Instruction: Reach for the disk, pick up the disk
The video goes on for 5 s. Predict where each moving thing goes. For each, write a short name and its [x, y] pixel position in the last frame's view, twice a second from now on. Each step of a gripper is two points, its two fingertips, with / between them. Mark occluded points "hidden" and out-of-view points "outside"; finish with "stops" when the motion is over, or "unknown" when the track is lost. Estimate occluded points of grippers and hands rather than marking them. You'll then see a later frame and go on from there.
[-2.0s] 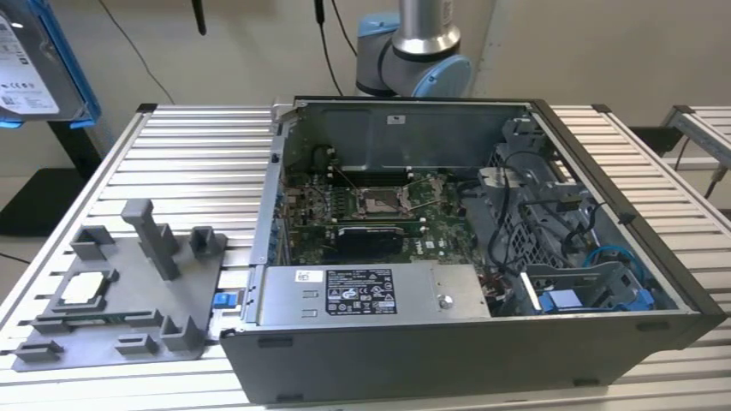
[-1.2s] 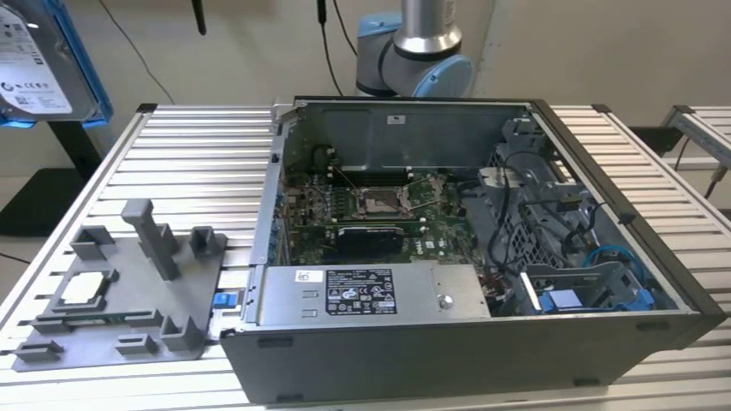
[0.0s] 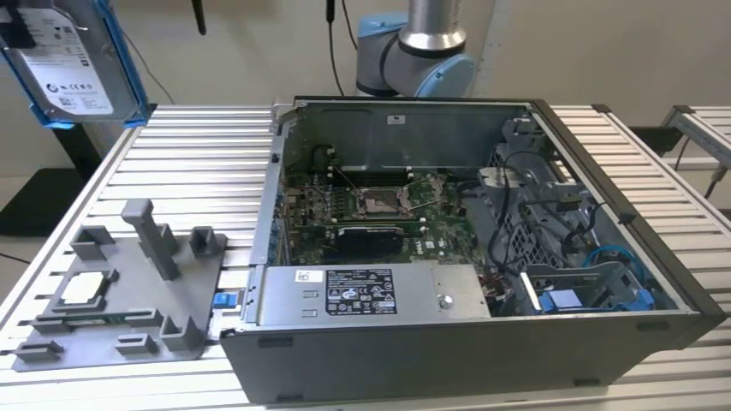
hard disk in blue caddy: [71, 55] [88, 56] [105, 56] [120, 57] [136, 57] [152, 57] [167, 57] [183, 57] [199, 57] [216, 57] [234, 57]
gripper: [36, 42]/[36, 42] [56, 44]/[56, 44] [74, 46]/[74, 46] [91, 47]/[91, 47] [107, 48]/[107, 48] [123, 48]/[123, 48] [139, 49]/[139, 49] [156, 49]/[156, 49] [173, 49]/[173, 49] [190, 50]/[190, 50] [207, 50]/[207, 50]

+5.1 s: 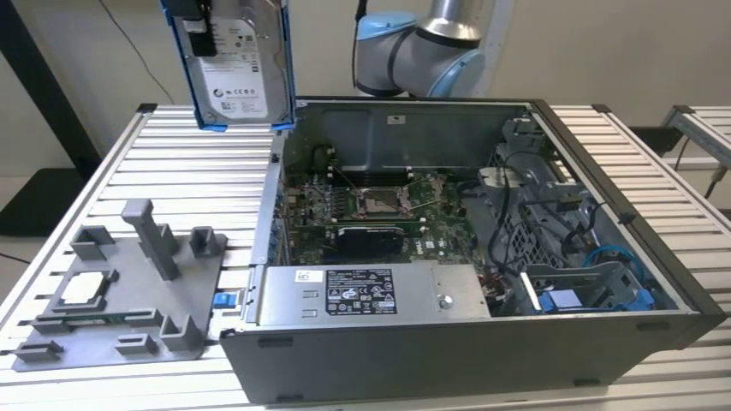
hard disk in blue caddy: [238, 57] [251, 57] [266, 57] [283, 57] [299, 57] [314, 57] [329, 57] [346, 57] [360, 57] [380, 57] [401, 57]
gripper: [210, 50]/[210, 50] [227, 50]/[227, 50] [243, 50]/[243, 50] [259, 50]/[259, 50] [276, 51]/[276, 51] [292, 51]/[292, 51] [307, 51]/[307, 51] [321, 51]/[321, 51] [338, 52]/[338, 52] [358, 52]/[358, 52] [379, 52]/[379, 52]

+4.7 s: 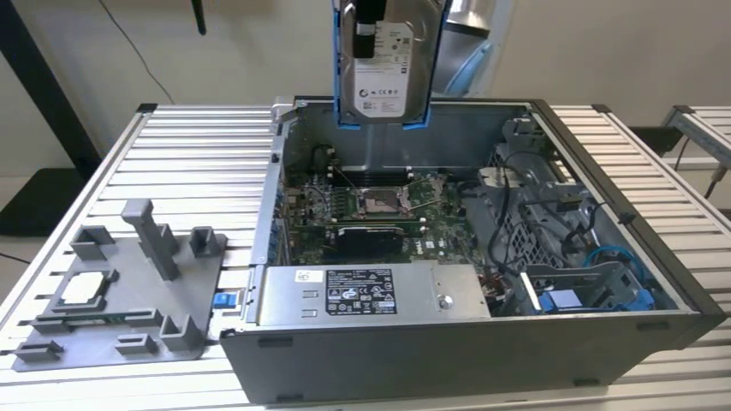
hard disk in blue caddy: [388, 57] [410, 57] [431, 57] [453, 57] [469, 57] [487, 57] [509, 58] [533, 58] [541, 59] [548, 59] [556, 60]
gripper: [367, 52]/[367, 52] [388, 52]/[388, 52] [408, 52]/[408, 52] [429, 53]/[429, 53] [450, 53]/[450, 53] [470, 53]/[470, 53] [490, 54]/[490, 54] [510, 54]/[510, 54] [529, 54]/[529, 54] [537, 54]/[537, 54] [537, 54]/[537, 54]

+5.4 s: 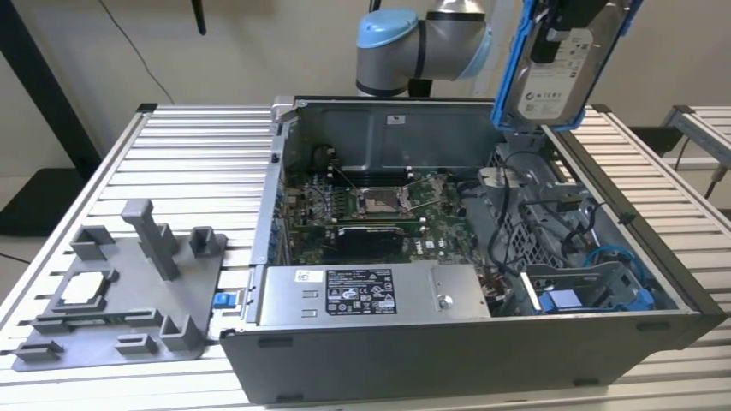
hard disk in blue caddy: [562, 60] [570, 67] [581, 75] [594, 85] [606, 95] [619, 107] [631, 120] [643, 138] [652, 161] [659, 191] [660, 210]
gripper: [539, 56]/[539, 56] [545, 62]/[545, 62] [552, 69]/[552, 69] [565, 81]/[565, 81] [575, 91]/[575, 91] [587, 103]/[587, 103] [601, 117]/[601, 117] [614, 135]/[614, 135] [624, 160]/[624, 160] [635, 188]/[635, 188] [641, 211]/[641, 211]

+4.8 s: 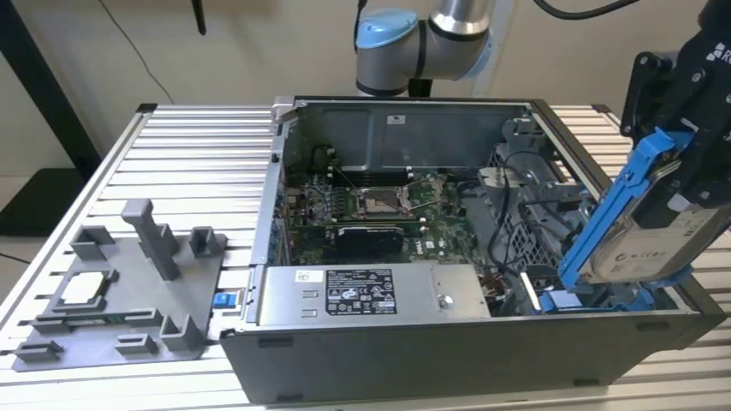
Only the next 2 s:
hard disk in blue caddy: [662, 209] [656, 211] [650, 213] [646, 212] [644, 210]
gripper: [641, 204]/[641, 204] [634, 213]/[634, 213] [629, 216]/[629, 216] [624, 211]/[624, 211] [624, 211]/[624, 211]

